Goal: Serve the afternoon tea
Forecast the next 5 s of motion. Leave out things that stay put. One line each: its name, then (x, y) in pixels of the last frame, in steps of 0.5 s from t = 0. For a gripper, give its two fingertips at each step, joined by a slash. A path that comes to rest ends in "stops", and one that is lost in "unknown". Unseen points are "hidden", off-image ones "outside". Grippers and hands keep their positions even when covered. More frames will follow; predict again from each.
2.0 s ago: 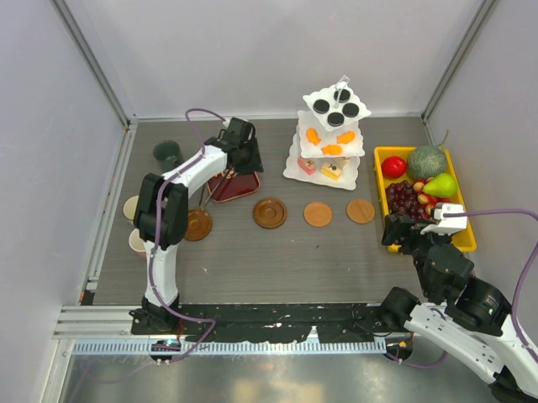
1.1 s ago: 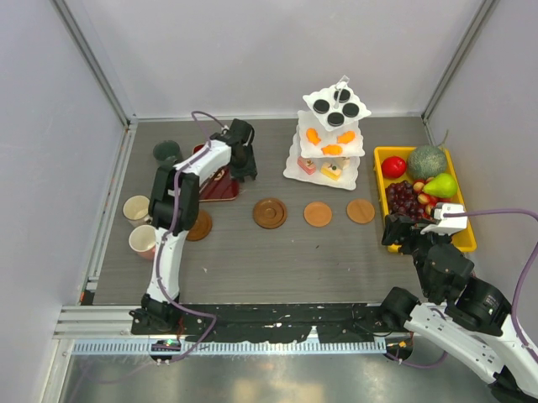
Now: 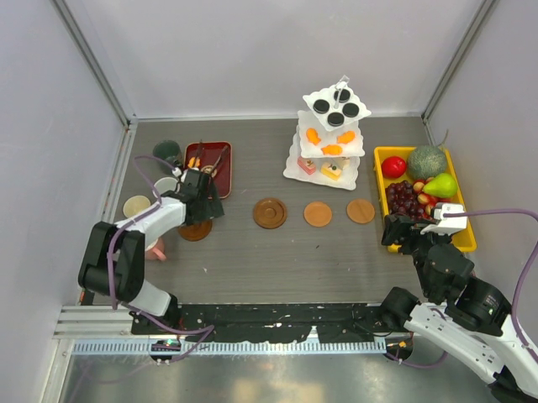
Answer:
brown wooden saucer: (195, 225) (210, 224) (226, 225) (241, 213) (243, 209) (244, 209) (252, 203) (259, 187) (261, 183) (263, 181) (267, 178)
brown wooden saucer: (270, 213) (270, 213) (270, 213) (276, 212) (277, 212) (277, 212) (284, 213) stops
robot's left gripper: (193, 222)/(217, 214) (214, 220)/(231, 215) (231, 222)/(246, 219) (244, 210)/(257, 209) (253, 179)/(269, 177) (226, 213)/(246, 207) (235, 210)/(241, 208) (243, 185)/(247, 184) (240, 186)/(254, 183) (252, 191)/(259, 189) (242, 177)/(252, 174)

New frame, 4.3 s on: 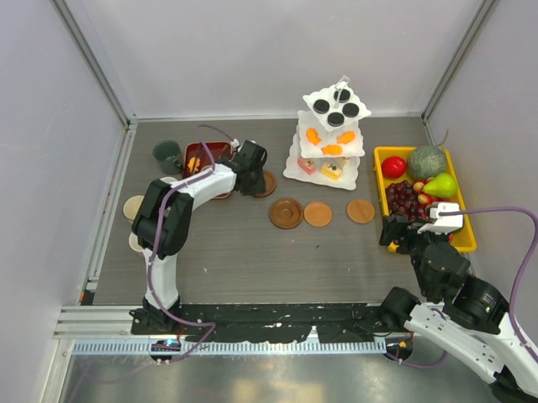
robot's left gripper: (254, 191)/(262, 190) (247, 177)/(253, 175) (245, 182)/(262, 178) (266, 173)/(280, 169) (262, 176)/(276, 172) (251, 177)/(266, 173) (263, 180)/(278, 178) (281, 209)/(293, 209) (282, 214)/(294, 214) (277, 212)/(289, 212) (270, 211)/(284, 211)

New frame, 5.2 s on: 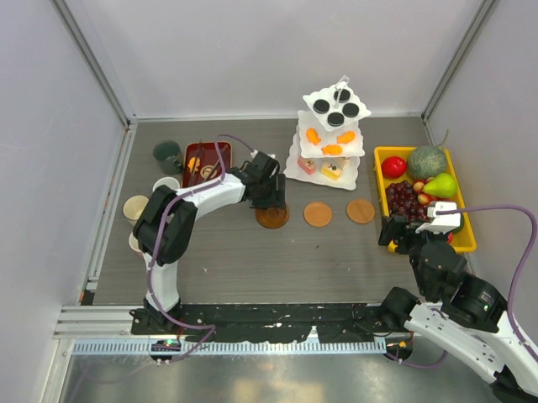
dusky pink mug, white inside: (170, 193) (170, 193) hidden hidden (170, 193) hidden (170, 193) (170, 193) (170, 192) (171, 190) (189, 196)
robot's left gripper: (265, 206)/(283, 205) (247, 186)/(263, 181) (237, 188)/(255, 182) (243, 184)/(260, 179) (234, 182)/(255, 176) (181, 195)/(209, 183) (145, 198)/(165, 183) (143, 190)/(156, 182) (152, 191)/(160, 185) (157, 191)/(158, 191) (154, 188)/(154, 187)
robot's right gripper: (382, 217)/(415, 218) (382, 217)/(415, 218) (382, 217)/(415, 218) (382, 217)/(415, 218) (382, 217)/(415, 218) (382, 217)/(414, 218) (382, 218)/(415, 219) (382, 218)/(415, 219) (382, 218)/(414, 219) (379, 218)/(412, 218) (333, 220)/(360, 211)

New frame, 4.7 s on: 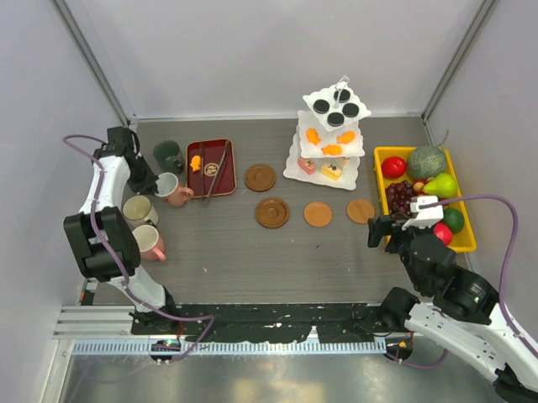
dusky pink mug, white inside: (171, 190) (201, 201) (227, 211) (236, 213) (242, 214) (282, 213) (346, 197) (353, 198) (361, 198) (365, 199) (367, 201)
robot's left gripper: (155, 192)/(156, 191) (172, 193)/(173, 193) (214, 209)/(215, 209) (225, 211)/(225, 211) (221, 210)/(230, 209) (193, 200)/(219, 194) (183, 223)/(209, 217) (174, 220)/(201, 214) stops
robot's right gripper: (368, 219)/(400, 217) (302, 226)/(326, 211) (252, 237)/(274, 217) (246, 235)/(261, 222) (251, 230)/(255, 227) (292, 227)/(296, 224) (349, 214)/(354, 214) (365, 213)/(369, 213) stops

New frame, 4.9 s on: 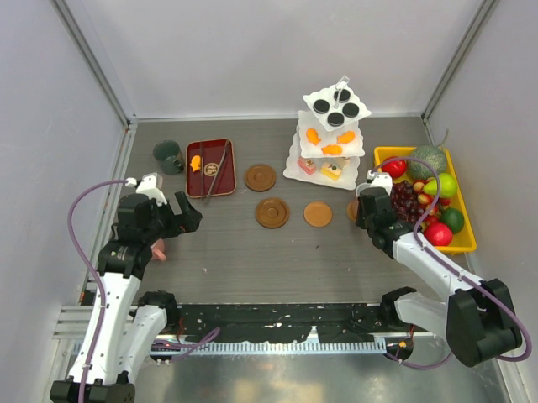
pink mug, cream inside: (147, 243) (147, 243) (147, 243) (147, 243) (147, 243) (149, 242) (161, 239) (172, 236) (192, 236) (221, 239) (233, 237)
robot's left gripper: (172, 220)/(199, 214) (172, 220)/(199, 214) (172, 220)/(199, 214) (172, 220)/(199, 214) (168, 221)/(196, 214) (137, 228)/(165, 212) (128, 254)/(144, 232) (145, 244)/(146, 244) (177, 241)/(177, 240) (208, 243)/(209, 243) (221, 242)/(221, 241)
robot's right gripper: (362, 214)/(369, 215) (362, 212)/(367, 212) (362, 214)/(371, 215) (365, 216)/(374, 216) (361, 214)/(377, 215) (353, 208)/(375, 208) (349, 207)/(371, 206) (343, 210)/(364, 207) (300, 238)/(318, 226) (254, 263)/(272, 245) (238, 268)/(256, 250)

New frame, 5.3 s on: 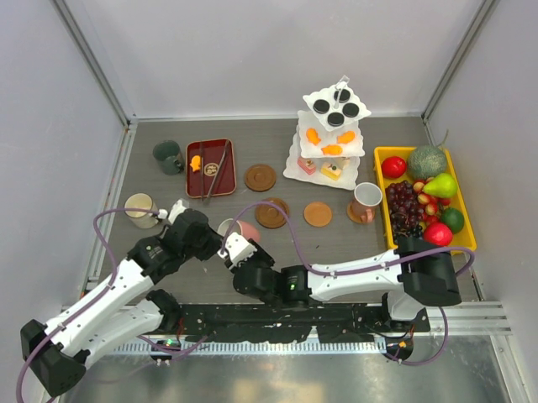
pink mug, cream inside: (239, 234) (249, 236) (298, 211) (317, 201) (321, 203) stops
robot's left gripper: (225, 242)/(226, 241) (218, 236)/(234, 223) (163, 206)/(196, 205) (136, 217)/(173, 216) (130, 217)/(167, 214) (129, 218)/(166, 214) (129, 217)/(166, 214) (129, 217)/(166, 214) (129, 217)/(166, 214) (146, 206)/(182, 208) (126, 200)/(159, 190)
robot's right gripper: (241, 255)/(251, 246) (254, 251)/(258, 248) (303, 225)/(307, 224) (321, 211)/(325, 211) (322, 218)/(326, 218) (321, 220)/(325, 219) (321, 220)/(326, 219) (321, 220)/(325, 219) (315, 218)/(334, 214) (323, 203)/(354, 197) (333, 213)/(364, 206)

